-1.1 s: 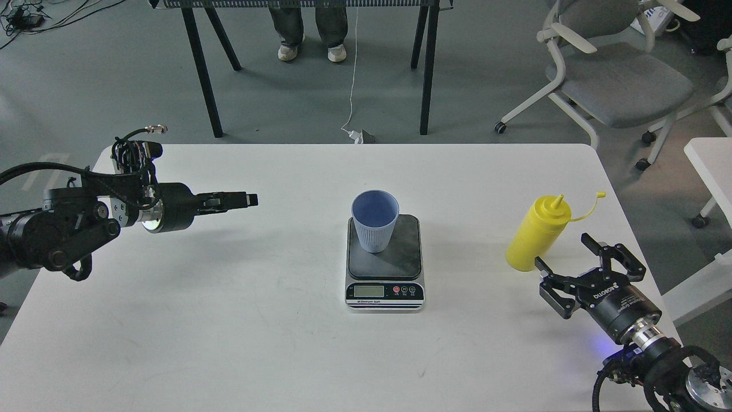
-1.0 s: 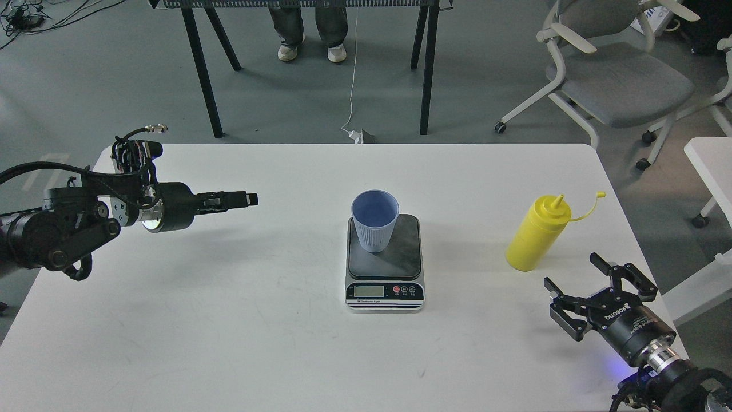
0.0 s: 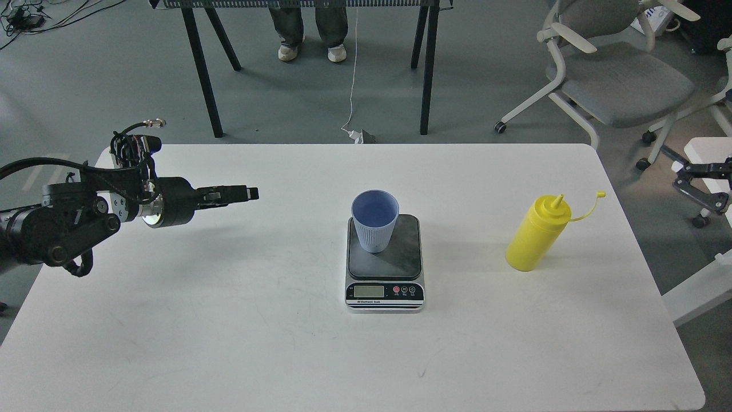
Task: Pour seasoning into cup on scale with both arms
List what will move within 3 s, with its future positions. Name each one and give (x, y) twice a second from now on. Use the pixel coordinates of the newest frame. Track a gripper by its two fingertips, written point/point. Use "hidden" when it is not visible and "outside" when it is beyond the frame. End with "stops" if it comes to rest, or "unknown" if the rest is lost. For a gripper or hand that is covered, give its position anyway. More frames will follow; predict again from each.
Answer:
robot's left gripper: (258, 197)/(234, 199) (259, 156)/(237, 164) (253, 68)/(241, 91) outside/(218, 22) outside (150, 10)/(175, 50) (146, 6)/(171, 47)
robot's right gripper: (728, 108)/(668, 157) (632, 35)/(584, 85) (587, 36)/(542, 82) (536, 38)/(494, 80) (524, 50)/(484, 91) (519, 56)/(480, 97) (585, 67)/(541, 105)

